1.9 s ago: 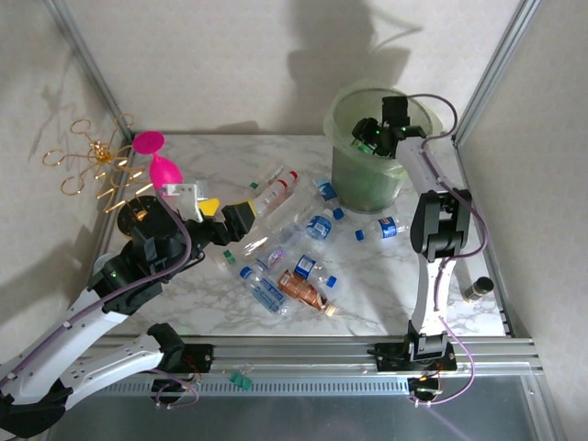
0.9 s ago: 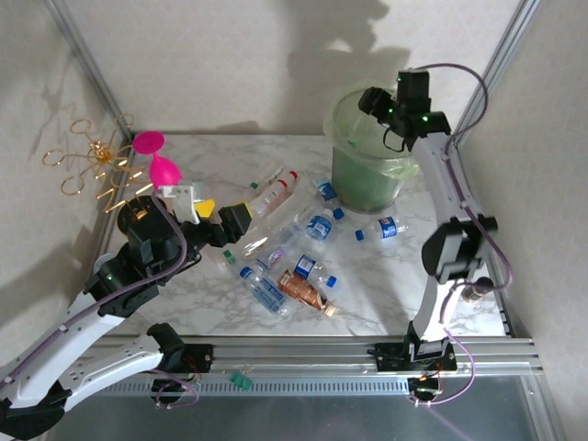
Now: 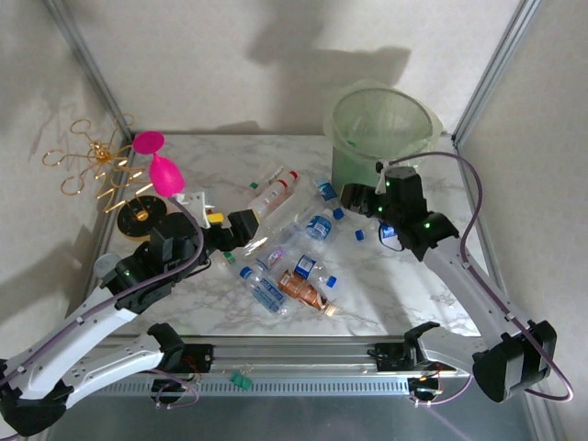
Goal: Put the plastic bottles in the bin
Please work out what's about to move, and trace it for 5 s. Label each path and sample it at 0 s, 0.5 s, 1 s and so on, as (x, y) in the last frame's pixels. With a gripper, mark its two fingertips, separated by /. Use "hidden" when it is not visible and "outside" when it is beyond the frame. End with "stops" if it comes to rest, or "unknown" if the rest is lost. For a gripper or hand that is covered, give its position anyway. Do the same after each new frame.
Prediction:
small clear bottle with dark blue label: (382, 229) (382, 229) (382, 229) (383, 227) (383, 225) (377, 231) (355, 225) (340, 201) (342, 157) (391, 114) (391, 121)
robot's left gripper: (223, 215)/(253, 211) (225, 217)/(255, 213) (225, 218)/(255, 215) (225, 218)/(257, 216) (225, 218)/(256, 216) (226, 217)/(257, 215) (230, 214)/(262, 213) (232, 212)/(263, 211) (233, 208)/(264, 207) (232, 207)/(263, 206) (240, 206)/(272, 206)
robot's right gripper: (346, 192)/(368, 196) (372, 213)/(387, 227) (380, 217)/(392, 236) (383, 218)/(393, 236) (384, 216)/(392, 229) (381, 225)/(389, 236) (352, 220)/(365, 226) (333, 205)/(350, 205) (330, 156)/(348, 156) (397, 102)/(413, 110) (388, 117)/(403, 125)

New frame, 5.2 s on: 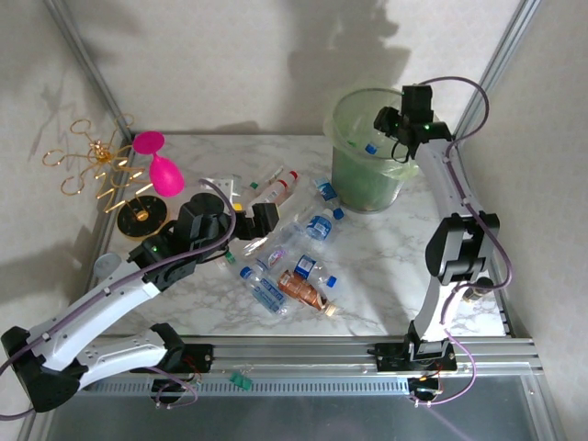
small clear bottle with dark blue label: (386, 129) (376, 140) (366, 147) (366, 147) (366, 147) hidden hidden (366, 147) stops
robot's left gripper: (242, 206)/(274, 206) (243, 202)/(275, 203) (240, 202)/(272, 202) (236, 202)/(267, 202) (234, 203)/(264, 202) (235, 204)/(264, 201) (234, 209)/(263, 204) (236, 225)/(266, 220) (230, 237)/(258, 223) (236, 268)/(265, 254) (242, 293)/(268, 280)
robot's right gripper: (383, 121)/(398, 128) (373, 132)/(389, 140) (369, 132)/(391, 142) (373, 117)/(400, 130) (388, 105)/(417, 118) (332, 150)/(361, 148) (300, 219)/(329, 208) (305, 232)/(332, 222) (303, 247)/(328, 239) (310, 247)/(336, 240) (316, 250)/(342, 242)

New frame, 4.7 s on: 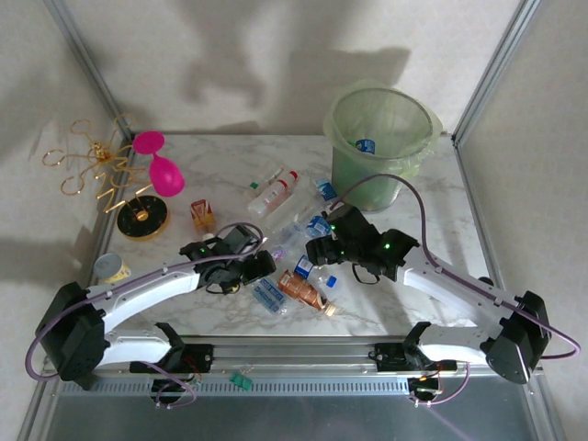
water bottle with light blue label: (266, 292) (264, 294) (262, 297) (262, 282) (265, 259) (267, 245) (289, 224) (305, 213) (309, 210) (313, 208) (313, 205)
robot's left gripper: (241, 282)/(269, 268) (243, 293)/(269, 279) (245, 290)/(264, 280) (245, 280)/(262, 272) (250, 249)/(267, 240) (251, 235)/(267, 226) (271, 207)/(285, 198) (305, 195)/(314, 190) (306, 185)/(310, 183) (313, 188)/(317, 189) (312, 186)/(318, 189)
robot's right gripper: (313, 249)/(339, 241) (318, 249)/(344, 242) (321, 251)/(348, 244) (320, 251)/(347, 244) (320, 243)/(346, 237) (316, 225)/(339, 221) (314, 201)/(330, 199) (315, 201)/(327, 193) (328, 224)/(329, 210) (322, 228)/(319, 220) (317, 223)/(315, 221)

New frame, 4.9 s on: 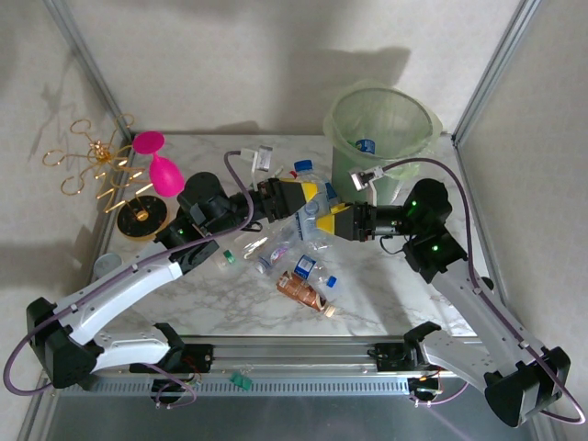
water bottle with light blue label: (312, 207) (315, 197) (349, 169) (372, 108) (379, 119) (369, 130) (364, 132) (362, 147) (359, 152) hidden (359, 152)
robot's left gripper: (313, 186)/(317, 189) (297, 188)/(316, 190) (247, 175)/(273, 173) (240, 192)/(273, 189) (241, 207)/(274, 210) (241, 213)/(275, 217) (246, 214)/(279, 217) (242, 214)/(275, 216) (238, 211)/(272, 213) (237, 211)/(271, 212) (226, 215)/(258, 208)
robot's right gripper: (317, 223)/(315, 221) (317, 210)/(320, 208) (346, 181)/(356, 183) (366, 120)/(380, 122) (378, 122)/(390, 125) (362, 140)/(374, 144) (353, 144)/(368, 149) (352, 138)/(378, 144) (361, 116)/(391, 123) (328, 138)/(353, 138) (336, 160)/(358, 157)

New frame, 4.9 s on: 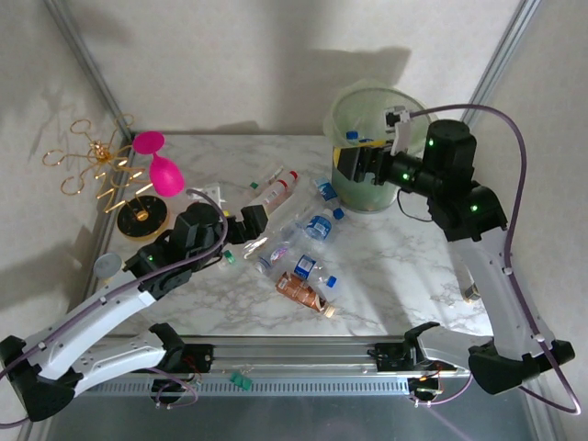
brown coffee bottle: (304, 294) (304, 294) (304, 294) (304, 295) (301, 294) (300, 265) (348, 195) (386, 143) (394, 124) (397, 119) (391, 134)
robot's left gripper: (229, 213)/(260, 208) (220, 224)/(252, 213) (206, 219)/(239, 208) (203, 217)/(237, 207) (203, 217)/(238, 208) (204, 217)/(238, 208) (210, 214)/(244, 205) (221, 211)/(255, 205) (232, 204)/(266, 201) (241, 193)/(275, 189) (242, 194)/(276, 191)
robot's right gripper: (336, 153)/(357, 148) (307, 228)/(332, 219) (281, 298)/(302, 282) (288, 300)/(307, 284) (289, 298)/(303, 285) (283, 268)/(297, 257) (342, 186)/(361, 183) (387, 112)/(408, 117) (403, 98)/(422, 103) (392, 120)/(410, 124) (390, 121)/(408, 126)

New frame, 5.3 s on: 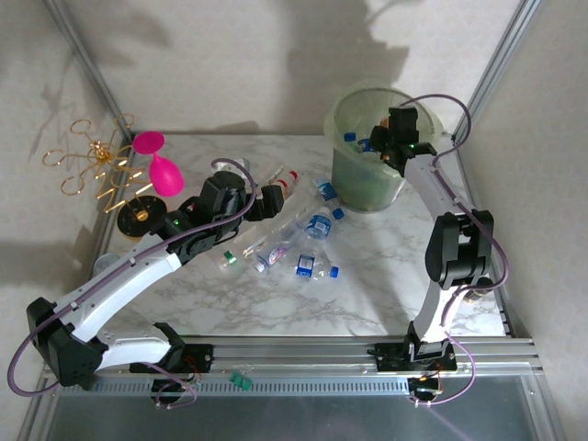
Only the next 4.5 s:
water bottle with light blue label: (357, 153) (361, 166) (361, 168) hidden hidden (361, 168) stops
brown coffee bottle: (387, 140) (393, 152) (395, 154) hidden (395, 154) stops
amber bottle with red label: hidden hidden hidden hidden hidden hidden (203, 220) (203, 220) (206, 217) (214, 204)
robot's left gripper: (242, 194)/(276, 191) (241, 193)/(275, 189) (231, 194)/(265, 189) (222, 207)/(253, 199) (218, 220)/(250, 209) (192, 235)/(218, 213) (187, 225)/(215, 209) (184, 214)/(211, 206) (197, 216)/(214, 212) (205, 202)/(221, 199)
robot's right gripper: (379, 137)/(399, 143) (380, 126)/(406, 135) (389, 99)/(417, 109) (356, 124)/(381, 128) (296, 184)/(318, 179) (291, 224)/(315, 216) (298, 227)/(322, 218) (299, 225)/(322, 216) (300, 227)/(324, 218) (300, 222)/(323, 212)

